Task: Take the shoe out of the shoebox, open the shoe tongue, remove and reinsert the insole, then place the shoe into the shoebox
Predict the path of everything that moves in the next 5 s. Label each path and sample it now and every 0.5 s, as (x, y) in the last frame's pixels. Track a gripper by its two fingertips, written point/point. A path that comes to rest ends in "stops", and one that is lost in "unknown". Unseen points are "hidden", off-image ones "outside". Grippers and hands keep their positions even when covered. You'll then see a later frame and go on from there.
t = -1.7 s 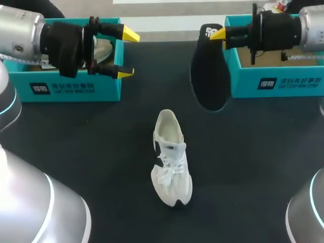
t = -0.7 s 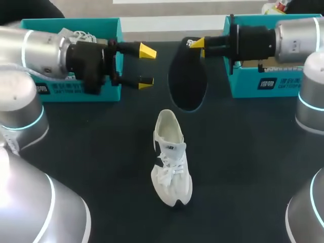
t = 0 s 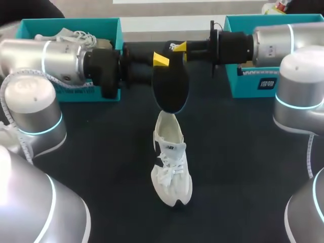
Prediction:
black and blue insole: (171, 78) (169, 78) (158, 80) (143, 83) (141, 83) (142, 83) (139, 86) (140, 80) (142, 74) (142, 75) (144, 80)
robot's left gripper: (168, 65)/(168, 80) (171, 75)/(171, 77) (157, 78)/(157, 80) (142, 79)/(142, 81) (142, 80)/(142, 81) (142, 80)/(142, 81) (142, 82)/(141, 84) (141, 83)/(141, 85) (142, 76)/(142, 78) (142, 74)/(142, 75) (144, 78)/(144, 78)
robot's right gripper: (173, 53)/(173, 54) (172, 54)/(172, 55) (172, 61)/(175, 79) (184, 57)/(188, 84) (197, 66)/(200, 88) (218, 69)/(218, 91) stops

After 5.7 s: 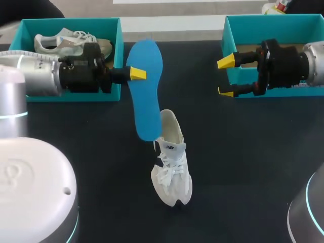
black and blue insole: (146, 88) (151, 93) (156, 96) (160, 98) (159, 101) (165, 100) stops
robot's left gripper: (146, 78)/(146, 77) (147, 81)/(147, 79) (157, 86)/(157, 85) (159, 87)/(159, 85) (158, 90)/(158, 88) (163, 88)/(163, 87) stops
robot's right gripper: (217, 69)/(218, 92) (216, 69)/(218, 91) (198, 64)/(214, 85) (196, 63)/(217, 82) (178, 59)/(206, 69) (155, 60)/(189, 65) (150, 64)/(185, 61) (147, 58)/(182, 51) (146, 57)/(181, 50) (146, 57)/(181, 50) (149, 44)/(185, 45)

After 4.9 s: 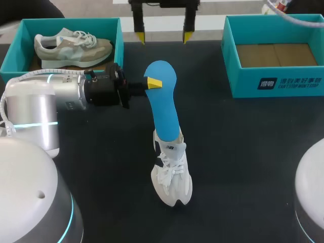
black and blue insole: (163, 100) (163, 100) (163, 100) (163, 100) (163, 100) (163, 100) (163, 100) (162, 92) (159, 79) (157, 66) (154, 60)
robot's left gripper: (162, 88)/(162, 86) (162, 88)/(162, 86) (162, 88)/(162, 86) (162, 88)/(162, 86) (162, 88)/(162, 86) (162, 88)/(162, 86) (162, 88)/(162, 86) (163, 85)/(162, 83) (158, 76)/(158, 75) (157, 67)/(157, 68) (156, 66)/(156, 67)
robot's right gripper: (145, 45)/(181, 44) (166, 50)/(201, 59) (175, 53)/(205, 64) (181, 62)/(202, 78) (188, 74)/(198, 95) (194, 82)/(196, 104) (198, 78)/(200, 100) stops

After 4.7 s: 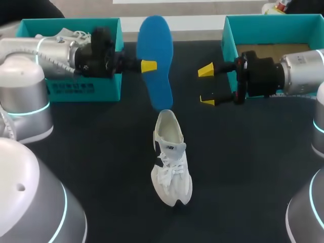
black and blue insole: (156, 61) (153, 60) (153, 64) (153, 72) (155, 81) (162, 82) (169, 82) (174, 82) (179, 81) (183, 79) (186, 76)
robot's left gripper: (157, 65)/(156, 66) (156, 66)/(155, 68) (155, 69)/(155, 71) (155, 71)/(155, 73) (154, 82)/(154, 84) (158, 82)/(158, 84) (167, 84)/(167, 85) (180, 83)/(180, 84) (182, 82)/(182, 84) (183, 80)/(183, 81) (179, 72)/(179, 82)
robot's right gripper: (198, 77)/(200, 100) (198, 77)/(200, 100) (198, 77)/(200, 99) (198, 77)/(200, 99) (198, 77)/(200, 99) (197, 78)/(199, 100) (187, 81)/(189, 103) (180, 84)/(181, 97) (178, 86)/(178, 93) (177, 89)/(178, 91) (180, 87)/(180, 88)

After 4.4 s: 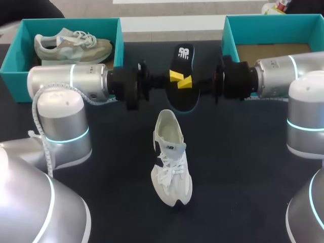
black and blue insole: (183, 80) (185, 77) (188, 73) (187, 66) (184, 57) (183, 57) (184, 57) (176, 59) (176, 61) (171, 71) (169, 76)
robot's left gripper: (183, 80)/(183, 82) (182, 75)/(182, 82) (162, 67)/(161, 93) (144, 82)/(142, 111) (141, 84)/(138, 113) (141, 84)/(138, 113) (134, 89)/(131, 116) (132, 110)/(129, 136) (145, 116)/(140, 142) (149, 116)/(145, 141) (145, 113)/(142, 138)
robot's right gripper: (177, 88)/(178, 92) (179, 87)/(179, 88) (183, 84)/(183, 85) (182, 79)/(182, 79) (179, 75)/(179, 75) (178, 75)/(179, 75) (179, 78)/(179, 78) (172, 81)/(172, 80) (172, 83)/(172, 83) (165, 99)/(165, 98) (165, 98)/(165, 97)

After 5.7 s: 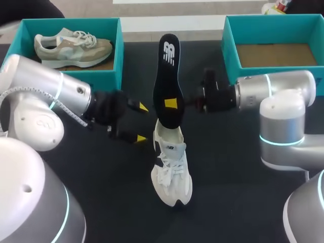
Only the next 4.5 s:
black and blue insole: (169, 83) (167, 87) (167, 91) (167, 99) (167, 107) (168, 114) (168, 114) (169, 116) (168, 123) (168, 125)
robot's right gripper: (165, 105)/(165, 104) (163, 108)/(163, 108) (163, 111)/(163, 111) (163, 120)/(163, 119) (164, 130)/(164, 129) (164, 139)/(164, 139) (165, 134)/(166, 131) (168, 125)/(168, 125) (167, 139)/(168, 139) (167, 134)/(168, 131)

